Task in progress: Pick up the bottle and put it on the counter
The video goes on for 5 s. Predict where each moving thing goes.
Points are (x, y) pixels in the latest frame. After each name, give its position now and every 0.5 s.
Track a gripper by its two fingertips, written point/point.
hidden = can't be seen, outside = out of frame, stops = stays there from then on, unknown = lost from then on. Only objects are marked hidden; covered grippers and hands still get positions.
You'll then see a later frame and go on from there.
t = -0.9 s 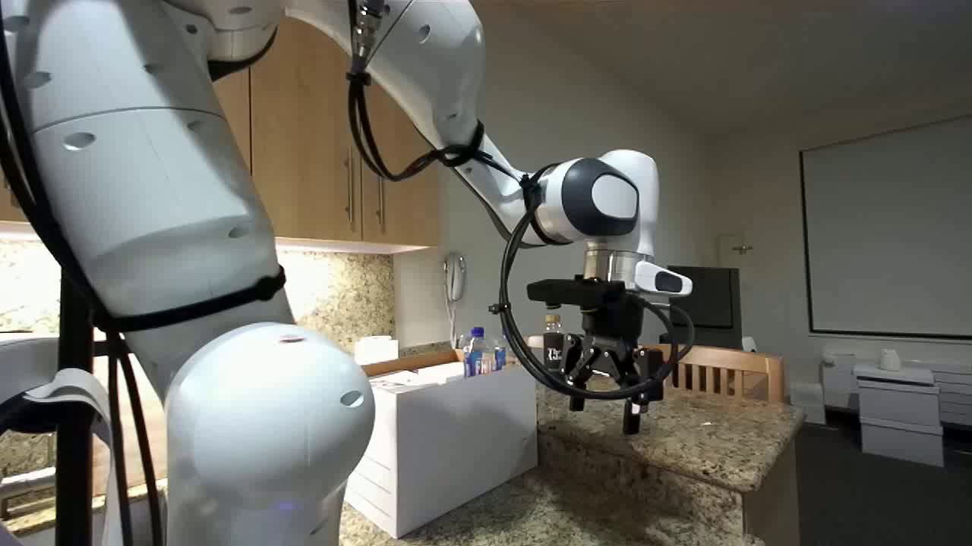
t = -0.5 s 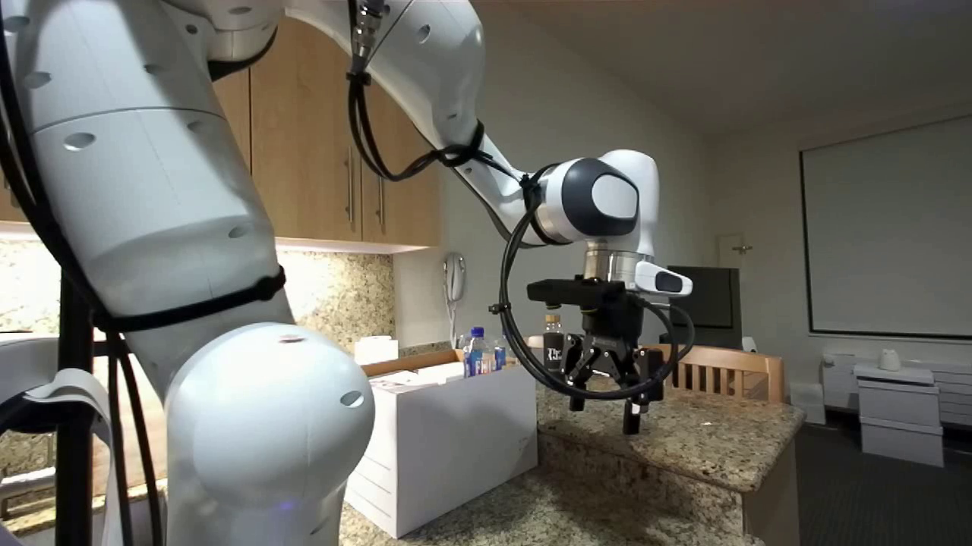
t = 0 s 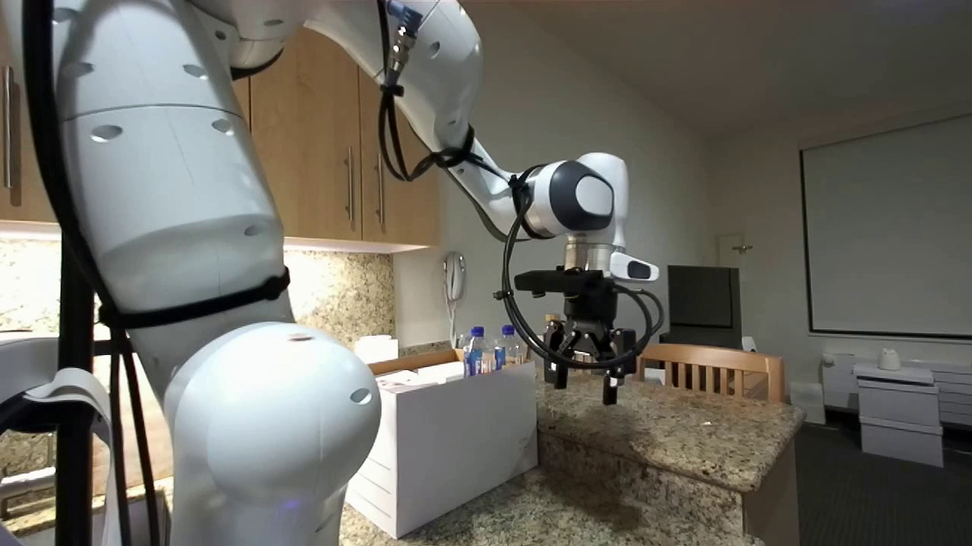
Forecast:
Fiji water bottle with blue cap: (477, 364) (477, 364) (477, 364) (476, 364) (473, 364) (471, 364) (474, 356) (496, 312) (535, 268) (576, 315) (593, 393)
gripper: (609, 405)/(564, 391) (552, 342)/(515, 343) (513, 298)/(479, 301) (491, 312)/(458, 313) (485, 338)/(458, 338) (477, 339)/(465, 339) (479, 337)/(466, 337) (501, 284)/(489, 284) (538, 224)/(525, 226) (582, 278)/(567, 280) (597, 364)/(583, 362)

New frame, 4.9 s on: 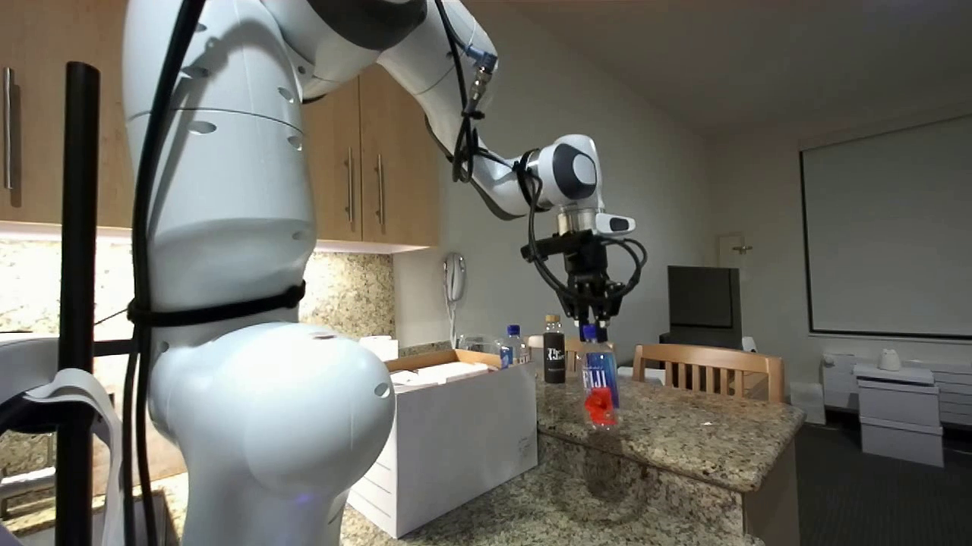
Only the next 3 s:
Fiji water bottle with blue cap: (600, 379) (574, 433) (547, 487) (535, 527) hidden hidden hidden
gripper: (602, 341)/(588, 341) (570, 425)/(556, 418) (552, 461)/(539, 453) (554, 472)/(529, 456) (566, 466)/(531, 445) (568, 459)/(531, 438) (568, 443)/(529, 427)

